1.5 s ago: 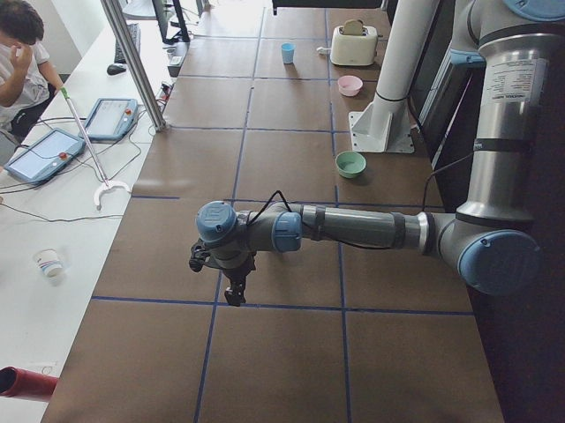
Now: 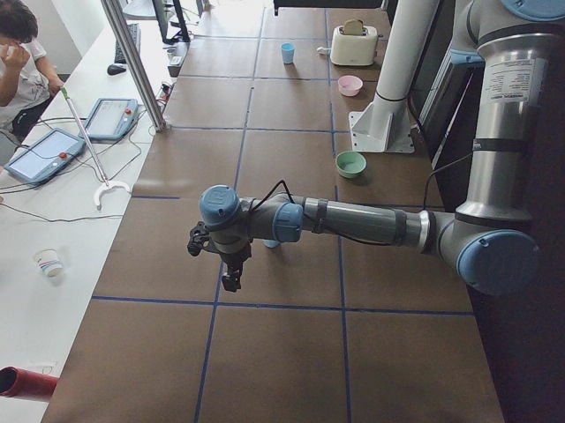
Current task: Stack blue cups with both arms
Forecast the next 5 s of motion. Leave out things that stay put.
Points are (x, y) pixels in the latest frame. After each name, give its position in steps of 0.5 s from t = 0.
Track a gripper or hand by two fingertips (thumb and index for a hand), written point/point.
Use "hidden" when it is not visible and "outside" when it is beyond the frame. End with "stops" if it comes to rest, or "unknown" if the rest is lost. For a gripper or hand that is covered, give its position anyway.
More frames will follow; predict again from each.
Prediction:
light blue cup: (271, 234) (271, 234) (271, 234) (274, 233) (276, 233) hidden (272, 119) (279, 117) stops
hand on the left: (6, 47)/(15, 42) (19, 53)/(25, 52) (32, 59)/(35, 61) (34, 60)/(38, 63) (35, 60)/(38, 64) (37, 63)/(41, 66) (45, 71)/(51, 75) (52, 82)/(58, 88) (50, 77)/(55, 82) (52, 74)/(59, 79) (56, 72)/(63, 76)
hand on the right: (60, 85)/(62, 90) (59, 81)/(62, 86) (58, 77)/(63, 83) (58, 78)/(63, 83) (58, 77)/(63, 82) (56, 73)/(62, 78) (53, 70)/(58, 74) (53, 69)/(58, 74) (53, 70)/(58, 75) (55, 70)/(61, 75) (57, 70)/(64, 75)
robot's left gripper: (239, 287)/(249, 258) (252, 257)/(257, 232) (272, 249)/(275, 226) (278, 253)/(281, 233) (277, 231)/(277, 230) (269, 163)/(269, 162) (277, 121)/(277, 120) (282, 123)/(281, 123) (283, 125)/(283, 124) (283, 127)/(282, 120) (278, 116)/(275, 102)
robot's right gripper: (276, 16)/(276, 10) (276, 20)/(275, 14) (276, 22)/(275, 16) (277, 23)/(275, 17) (277, 24)/(275, 18) (277, 23)/(275, 18) (277, 24)/(275, 18) (277, 24)/(275, 18) (277, 25)/(275, 19) (277, 26)/(275, 20) (276, 31)/(277, 25)

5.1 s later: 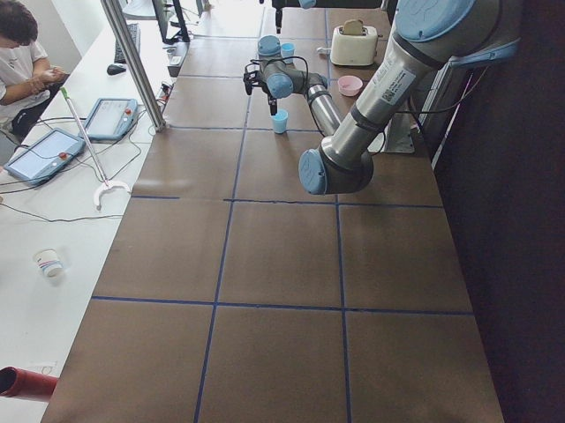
hand on the left: (56, 71)/(64, 75) (51, 74)/(58, 78) (46, 77)/(51, 81) (47, 77)/(52, 81) (53, 73)/(61, 76) (60, 69)/(70, 71) (47, 62)/(51, 62) (34, 55)/(32, 53) (24, 50)/(18, 47) (26, 52)/(26, 51) (27, 55)/(34, 56)
hand on the right: (57, 70)/(64, 75) (58, 70)/(65, 75) (59, 70)/(66, 75) (60, 70)/(67, 74) (61, 68)/(69, 73) (62, 67)/(71, 71) (47, 62)/(50, 63) (32, 56)/(28, 55) (21, 52)/(12, 49) (23, 51)/(15, 49) (24, 50)/(17, 49)
robot's left gripper: (274, 116)/(272, 102) (271, 120)/(269, 106) (271, 122)/(269, 107) (272, 123)/(269, 108) (269, 128)/(266, 112) (269, 141)/(264, 122) (269, 158)/(265, 139) stops
robot's right gripper: (278, 34)/(279, 28) (286, 42)/(286, 35) (288, 46)/(289, 40) (289, 50)/(290, 45) (285, 51)/(285, 50) (278, 64)/(278, 64) (277, 81)/(278, 81) (277, 88)/(277, 88) (280, 98)/(281, 98) stops

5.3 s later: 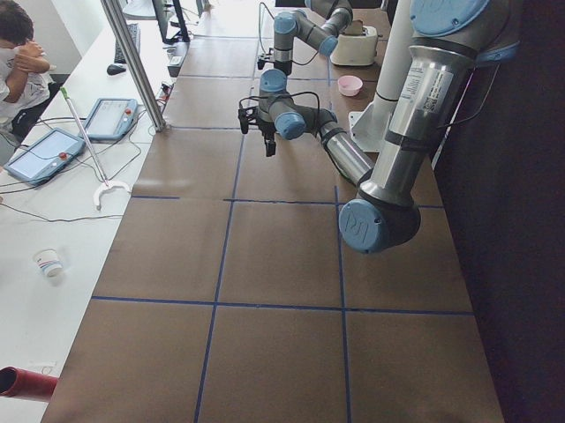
hand on the left: (28, 56)/(39, 58) (36, 78)/(44, 81) (44, 100)/(49, 103) (46, 105)/(51, 108) stops
hand on the right: (26, 49)/(19, 49) (34, 66)/(30, 71) (43, 83)/(42, 92) (50, 87)/(51, 95) (56, 87)/(58, 93) (61, 87)/(64, 92) stops
robot's left gripper: (269, 156)/(265, 137) (270, 157)/(266, 138) (266, 179)/(267, 160) (251, 224)/(259, 202) (229, 290)/(243, 263) (225, 303)/(238, 274) (228, 295)/(237, 265) (233, 291)/(243, 261) (244, 299)/(252, 269) stops
robot's right gripper: (282, 102)/(282, 102) (279, 102)/(281, 95) (273, 75)/(276, 66) (273, 51)/(272, 41) (276, 28)/(272, 20) (281, 17)/(277, 11) stops

